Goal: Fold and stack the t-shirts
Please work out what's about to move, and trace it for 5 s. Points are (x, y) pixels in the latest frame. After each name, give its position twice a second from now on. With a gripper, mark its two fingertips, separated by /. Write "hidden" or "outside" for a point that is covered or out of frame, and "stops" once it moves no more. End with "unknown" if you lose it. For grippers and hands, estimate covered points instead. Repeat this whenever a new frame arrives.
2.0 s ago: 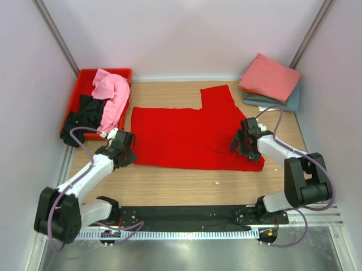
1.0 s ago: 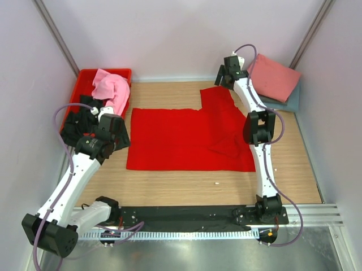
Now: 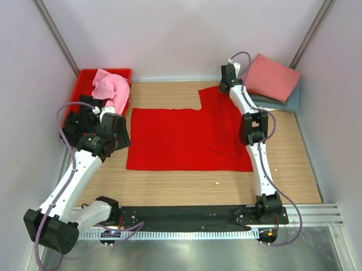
red t-shirt: (197, 135) (196, 137) (195, 139) (194, 142) (194, 142) (194, 140) (194, 140) (194, 141) (194, 145) stops
robot's left gripper: (111, 145)/(125, 141) (124, 131)/(136, 127) (142, 111)/(152, 108) (137, 109)/(146, 105) (143, 107)/(144, 107) (142, 108)/(142, 108) (139, 100)/(139, 100) (132, 109)/(132, 109) (129, 122)/(129, 122) (124, 134)/(126, 133) (125, 132)/(132, 129)
robot's right gripper: (224, 90)/(224, 90) (235, 95)/(235, 95) (246, 115)/(246, 115) (252, 114)/(252, 114) (251, 114)/(251, 114) (249, 107)/(249, 107) (241, 91)/(241, 91) (248, 105)/(248, 105) (256, 115)/(256, 115) (254, 136)/(269, 141) (242, 144)/(259, 153)

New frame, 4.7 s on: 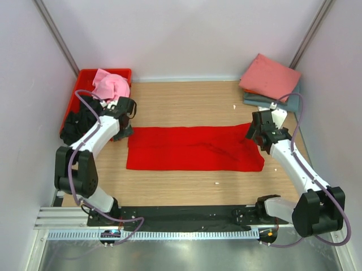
red t-shirt: (195, 148) (193, 145) (190, 142) (187, 145) (191, 146) (192, 147) (192, 147) (192, 147) (192, 147) (192, 146) (191, 135)
robot's left gripper: (118, 139)/(126, 136) (140, 141)/(145, 140) (153, 166)/(158, 166) (177, 186)/(182, 186) (178, 174)/(185, 174) (156, 187)/(163, 187) (164, 195)/(171, 194) (168, 195)/(174, 194) (167, 198)/(172, 197) (169, 199)/(169, 199) (172, 171)/(172, 171)
robot's right gripper: (254, 136)/(272, 145) (234, 150)/(249, 157) (217, 113)/(231, 119) (186, 96)/(201, 98) (192, 91)/(207, 94) (222, 96)/(239, 101) (219, 184)/(232, 188) (217, 193)/(227, 196) (214, 196)/(219, 198) (220, 197)/(220, 197) (211, 168)/(211, 168)

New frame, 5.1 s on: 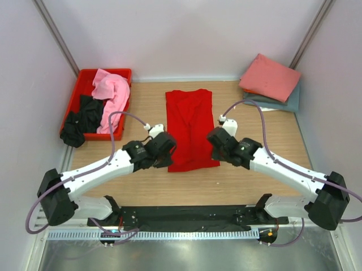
red t-shirt: (191, 131) (192, 127) (191, 125) (191, 123) (191, 123) (191, 123) (191, 123) (191, 123) (191, 123) (192, 126) (194, 136)
robot's left gripper: (170, 161)/(170, 161) (171, 139)/(172, 139) (168, 136)/(168, 136) (171, 127)/(171, 127) (159, 111)/(167, 110) (166, 140)/(174, 140) (166, 156)/(173, 156) (164, 159)/(175, 157) (168, 156)/(177, 153) (175, 153)/(175, 152) (174, 171)/(174, 171)
robot's right gripper: (215, 153)/(215, 153) (217, 134)/(217, 134) (213, 127)/(213, 127) (210, 125)/(210, 125) (209, 108)/(225, 110) (208, 139)/(213, 140) (214, 158)/(217, 159) (214, 154)/(232, 157) (216, 148)/(225, 150) (217, 150)/(217, 150) (221, 167)/(221, 167)

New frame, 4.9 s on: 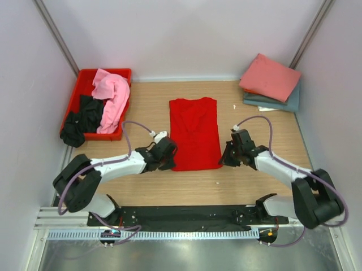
red t-shirt: (195, 134) (194, 139) (192, 138) (192, 133) (193, 126) (193, 126) (193, 129) (195, 138) (196, 141) stops
robot's left gripper: (173, 165)/(174, 165) (169, 175)/(169, 175) (165, 140)/(165, 140) (170, 117)/(170, 117) (162, 105)/(174, 100) (166, 106)/(179, 102) (174, 135)/(183, 132) (162, 150)/(174, 148) (140, 139)/(156, 138) (123, 150)/(141, 149) (121, 153)/(139, 152)
robot's right gripper: (220, 163)/(220, 163) (223, 172)/(223, 172) (218, 143)/(218, 143) (220, 123)/(220, 123) (218, 95)/(228, 100) (205, 104)/(215, 107) (194, 132)/(198, 134) (195, 142)/(209, 144) (218, 126)/(232, 133) (213, 126)/(223, 132) (216, 132)/(217, 132)

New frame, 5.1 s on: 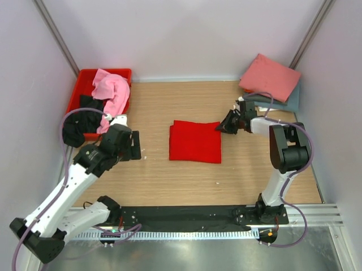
red t-shirt: (195, 141) (214, 112) (228, 86) (249, 65) (265, 64) (267, 70) stops
robot's left gripper: (120, 152)/(138, 151) (111, 157)/(131, 153) (110, 156)/(129, 151) (108, 155)/(125, 150) stops
robot's right gripper: (216, 130)/(217, 130) (221, 90)/(221, 90) (235, 67)/(236, 67) (263, 41)/(263, 41) (287, 46)/(287, 46) (295, 66)/(295, 66) (297, 62)/(304, 75) (309, 64)/(316, 80) (282, 81)/(289, 94) (283, 74)/(290, 86) (286, 65)/(295, 77)

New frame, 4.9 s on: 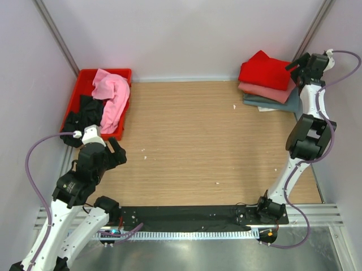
robot's right gripper: (287, 67)/(295, 79) (278, 74)/(287, 85) (280, 75)/(284, 79) (284, 82)/(284, 82) (293, 78)/(293, 78) (285, 85)/(293, 94) (297, 73)/(304, 81) (280, 89)/(282, 91) (305, 73)/(314, 85) (197, 124)/(212, 124) unknown

